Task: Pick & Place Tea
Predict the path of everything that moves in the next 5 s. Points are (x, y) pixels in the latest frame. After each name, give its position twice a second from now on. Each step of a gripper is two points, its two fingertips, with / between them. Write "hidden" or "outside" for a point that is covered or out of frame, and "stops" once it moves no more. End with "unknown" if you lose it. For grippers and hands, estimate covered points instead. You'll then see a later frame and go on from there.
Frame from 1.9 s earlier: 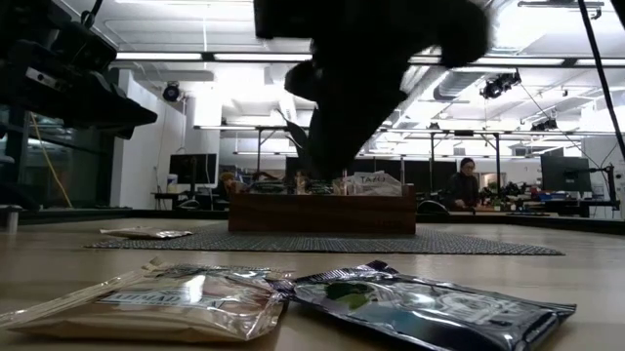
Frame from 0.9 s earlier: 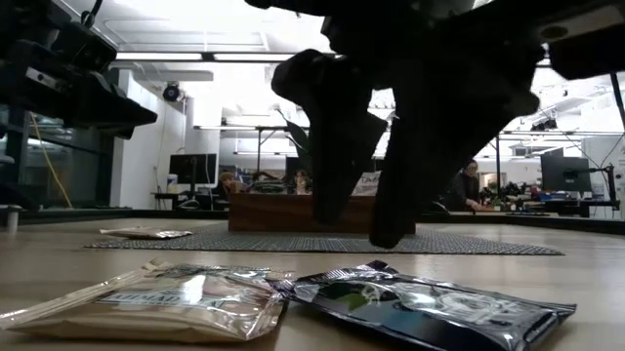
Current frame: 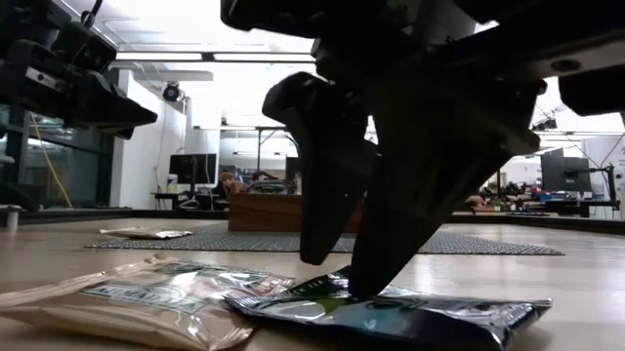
dark foil tea packet: (391, 311) (391, 311) (383, 292) (358, 270) (295, 209) (262, 159) (271, 152) (272, 168) (270, 178) (269, 180) (269, 185)
robot's right gripper: (365, 309)/(312, 274) outside/(342, 328) (376, 347)/(370, 343) (361, 279)/(361, 279) (288, 177)/(288, 177) (268, 117)/(268, 117) (282, 131)/(282, 131) (281, 148)/(281, 148) (278, 161)/(278, 161) (278, 165)/(278, 165) (278, 172)/(278, 172)

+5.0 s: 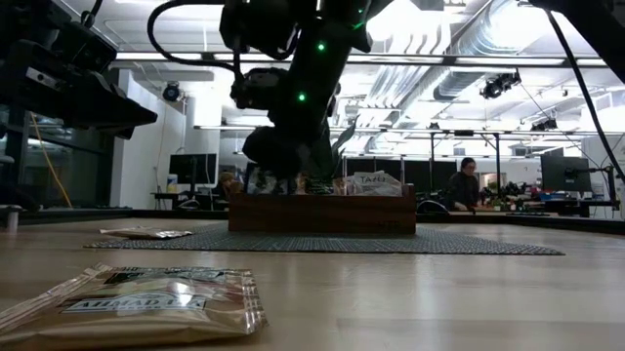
gold foil tea packet: (143, 305) (143, 305) (143, 305) (143, 305) (143, 305) (143, 305) (144, 305) (136, 300) (113, 289) (121, 275) (160, 258)
robot's right gripper: (278, 172)/(278, 172) (273, 185)/(276, 179) (271, 187)/(277, 176) (269, 182)/(274, 170) (250, 167)/(252, 158) (226, 155)/(220, 165) (196, 200)/(196, 207) (166, 285)/(180, 268) (191, 307)/(205, 286) (205, 327)/(211, 317) (200, 292)/(200, 292)

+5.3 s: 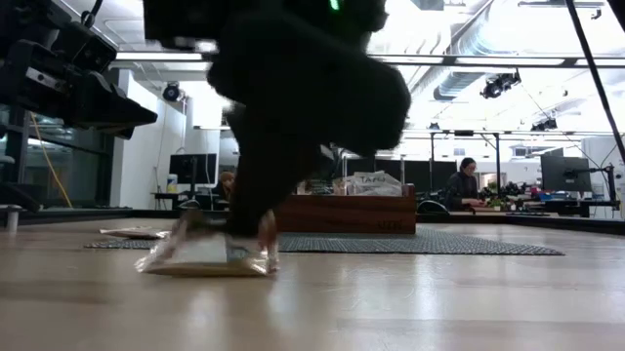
gold foil tea packet: (210, 247) (264, 179) (310, 147) (322, 165) (319, 188) (318, 196) stops
robot's right gripper: (230, 233)/(230, 233) (273, 146)/(273, 146) (327, 116)/(327, 116) (325, 145)/(325, 145) (325, 159)/(325, 159) (322, 176)/(322, 175) (324, 179)/(323, 166) (336, 158)/(335, 142) (378, 148)/(375, 147) (424, 125)/(421, 129) (464, 107)/(458, 114)

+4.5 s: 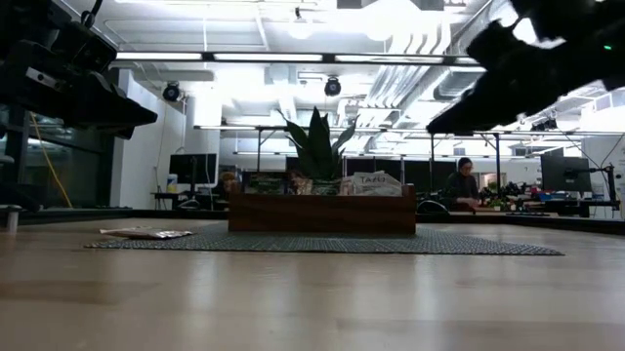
robot's left gripper: (154, 113)/(154, 113) (154, 114)/(154, 114) (154, 114)/(154, 114) (154, 114)/(154, 114) (154, 114)/(154, 113) (154, 113)/(154, 113) (155, 114)/(155, 114) (153, 114)/(153, 114) (161, 122)/(155, 117) (159, 159)/(144, 144) (169, 181)/(152, 163)
robot's right gripper: (424, 125)/(421, 129) (464, 107)/(458, 114) (477, 105)/(469, 112) (474, 117)/(468, 123) stops

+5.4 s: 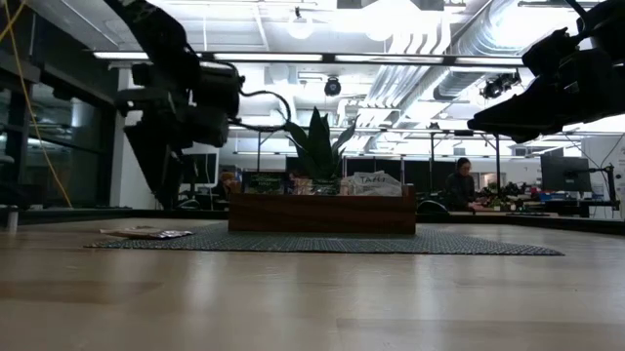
gold foil tea packet: (146, 233) (146, 233) (146, 233) (146, 233) (146, 233) (148, 232) (159, 231) (157, 231) (150, 230) (177, 211) (202, 191)
robot's left gripper: (175, 200)/(162, 183) (174, 226)/(161, 217) (171, 229)/(155, 222) (167, 226)/(149, 216) (169, 229)/(153, 224) (169, 236)/(151, 239) (168, 242)/(156, 243) (157, 243)/(152, 244) (130, 242)/(130, 242) (154, 198)/(154, 198) (194, 155)/(194, 155)

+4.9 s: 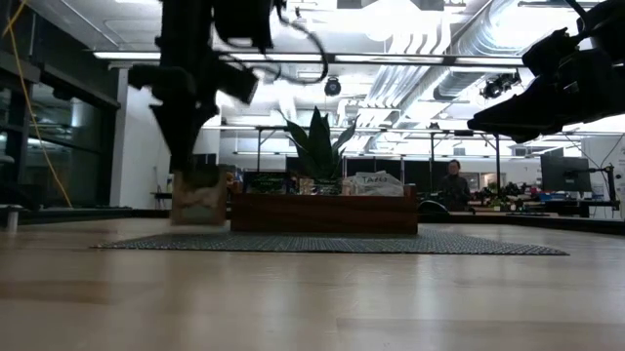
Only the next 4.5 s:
gold foil tea packet: (199, 196) (211, 173) (251, 130) (318, 104) (343, 114) (337, 134) (340, 153) (336, 164) (332, 175) (321, 174)
robot's left gripper: (183, 167)/(183, 167) (193, 133)/(193, 133) (222, 126)/(222, 126) (292, 74)/(292, 74) (312, 102)/(312, 102) (316, 109)/(316, 109) (322, 130)/(322, 130) (312, 133)/(312, 133) (312, 149)/(312, 149) (297, 152)/(297, 152)

